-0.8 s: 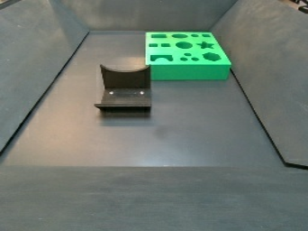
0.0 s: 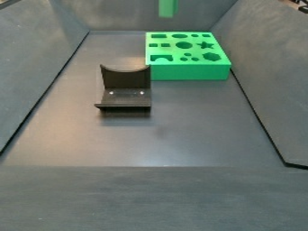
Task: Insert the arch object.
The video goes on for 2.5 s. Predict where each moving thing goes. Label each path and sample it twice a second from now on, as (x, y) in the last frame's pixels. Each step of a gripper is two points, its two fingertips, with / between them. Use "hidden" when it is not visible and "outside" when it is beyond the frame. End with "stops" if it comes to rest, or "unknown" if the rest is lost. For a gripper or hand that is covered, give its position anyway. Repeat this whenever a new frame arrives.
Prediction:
green arch peg: (168, 4) (166, 15) (165, 27) (163, 39) (162, 41) (163, 46)
robot gripper: outside outside outside (176, 34)/(167, 29) (173, 38)/(170, 32) (172, 46)/(171, 40)

